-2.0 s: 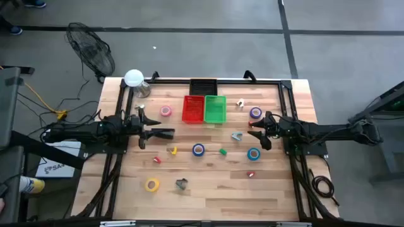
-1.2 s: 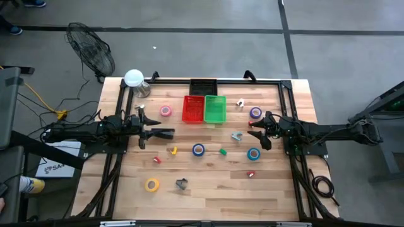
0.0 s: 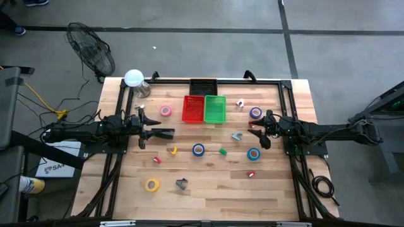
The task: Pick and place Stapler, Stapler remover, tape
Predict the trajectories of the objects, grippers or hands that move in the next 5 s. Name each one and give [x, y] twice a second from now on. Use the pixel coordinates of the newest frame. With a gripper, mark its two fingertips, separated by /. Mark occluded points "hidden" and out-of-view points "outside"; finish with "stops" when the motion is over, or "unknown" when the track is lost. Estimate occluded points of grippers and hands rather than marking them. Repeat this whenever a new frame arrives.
robot's right gripper: [248, 130]/[249, 123] [247, 128]/[249, 121] [248, 121]/[250, 116] [258, 109]/[264, 107] [248, 109]/[253, 106] [247, 113]/[252, 112] [249, 108]/[255, 106] [248, 112]/[255, 109] stops

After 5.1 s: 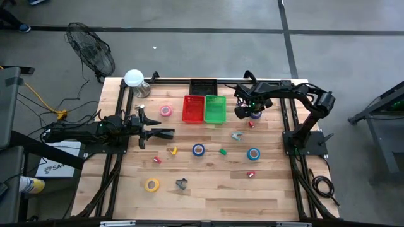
robot's right gripper: [248, 114]/[254, 112] [248, 114]/[254, 112] [247, 114]/[253, 112] [248, 116]/[252, 115] [249, 118]/[250, 117] [227, 93]/[228, 92] [205, 86]/[206, 85] [205, 86]/[206, 85] [204, 82]/[205, 82] [203, 82]/[204, 81] [205, 89]/[206, 89]

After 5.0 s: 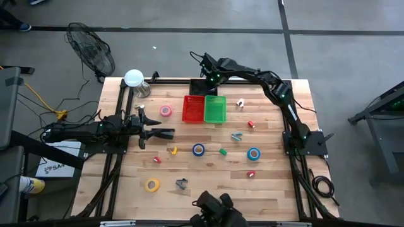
robot's right gripper: [205, 89]/[206, 89] [205, 90]/[206, 90] [205, 90]/[207, 90] [204, 91]/[208, 89] [216, 90]/[220, 87] [232, 101]/[235, 96] [228, 115]/[230, 109] [244, 136]/[247, 132] [251, 154]/[255, 151] [247, 156]/[251, 154] [248, 160]/[252, 157]

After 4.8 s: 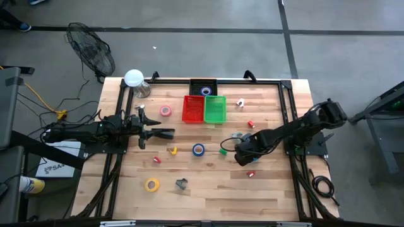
light blue tape roll: [254, 154] [254, 154] hidden hidden hidden hidden hidden [211, 88] [212, 88] [212, 88] hidden
robot's right gripper: [248, 159]/[253, 156] [250, 158]/[251, 158] [234, 135]/[235, 134] [209, 94]/[210, 94] [200, 85]/[201, 84] [206, 89]/[207, 89] [206, 89]/[207, 89] [207, 92]/[208, 91] [207, 93]/[210, 91] [206, 87]/[211, 85] [210, 98]/[214, 94]

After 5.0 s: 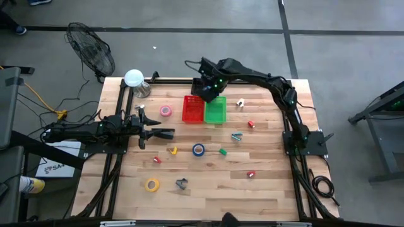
dark blue tape roll: [198, 149] [198, 149] hidden hidden hidden hidden hidden hidden hidden [199, 85] [198, 87]
robot's right gripper: [210, 98]/[214, 94] [204, 127]/[205, 121] [195, 151]/[195, 144] [197, 156]/[196, 149] [198, 156]/[198, 150] [202, 158]/[202, 153] [203, 153]/[203, 152] [195, 116]/[195, 114] [194, 92]/[194, 91] [196, 89]/[197, 88] [196, 90]/[197, 88]

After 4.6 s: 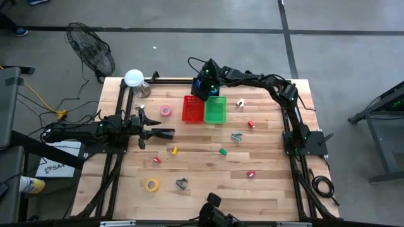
robot's right gripper: [197, 89]/[198, 88] [196, 90]/[197, 88] [197, 89]/[199, 84] [202, 88]/[204, 82] [205, 91]/[208, 86] [207, 89]/[209, 83] [227, 105]/[229, 98] [241, 122]/[243, 115] [243, 134]/[244, 127] [244, 135]/[244, 128] [248, 132]/[248, 124]

